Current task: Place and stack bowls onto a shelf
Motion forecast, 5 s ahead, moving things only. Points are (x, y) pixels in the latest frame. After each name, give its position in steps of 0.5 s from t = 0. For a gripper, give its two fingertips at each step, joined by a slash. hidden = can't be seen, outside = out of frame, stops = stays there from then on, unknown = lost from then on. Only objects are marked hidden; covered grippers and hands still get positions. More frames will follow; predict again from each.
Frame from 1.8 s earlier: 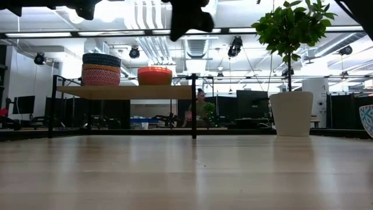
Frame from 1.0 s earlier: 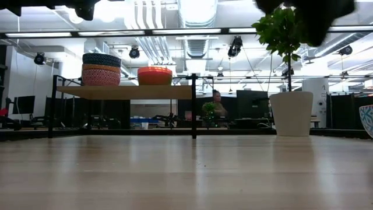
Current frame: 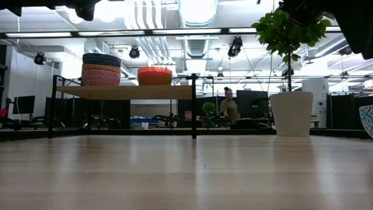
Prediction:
light blue patterned bowl: (372, 122) (372, 122) (369, 122) (321, 98) (245, 58) (170, 17) (168, 19) (167, 23) (165, 23) (168, 30) (146, 29)
robot's right gripper: (355, 55)/(363, 59) outside outside (329, 79)/(329, 79) (223, 30)/(222, 31) outside outside outside (192, 2)/(191, 3) (187, 14)/(174, 22) (182, 19)/(168, 28)

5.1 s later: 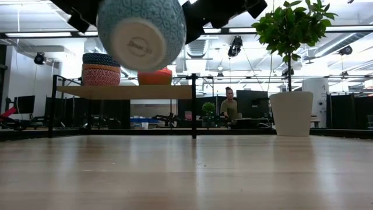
light blue patterned bowl: (142, 29) (129, 28) (109, 28) (102, 44) (103, 47) (103, 54) (102, 55) stops
robot's left gripper: outside (119, 12)/(118, 11) (112, 21)/(112, 21) (109, 40)/(109, 40) (111, 43)/(111, 43) (110, 44)/(111, 43) (108, 40)/(109, 38) (101, 50)/(101, 50) (104, 51)/(105, 51) (104, 41)/(104, 41) (106, 7)/(105, 4)
robot's right gripper: (180, 15)/(168, 24) outside/(192, 1) outside/(219, 8) outside/(225, 8) outside/(225, 8) outside/(225, 9) (237, 1)/(226, 10) (237, 2)/(226, 11) (238, 2)/(226, 11) (238, 2)/(226, 11) (239, 7)/(227, 14)

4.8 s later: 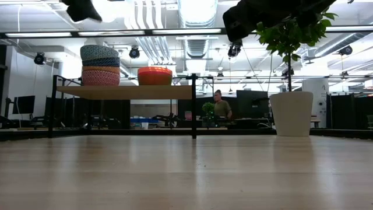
robot's left gripper: (100, 24)/(99, 22) (113, 6)/(111, 3) outside (81, 9)/(76, 7) (76, 24)/(72, 21) (80, 33)/(76, 31) (82, 49)/(78, 47) stops
robot's right gripper: (238, 3)/(226, 11) (236, 20)/(226, 26) (246, 30)/(238, 36) (275, 16)/(265, 21) (291, 18)/(282, 23) (294, 38)/(289, 40) (302, 45)/(301, 45) (294, 65)/(293, 65) (284, 67)/(284, 67) stops

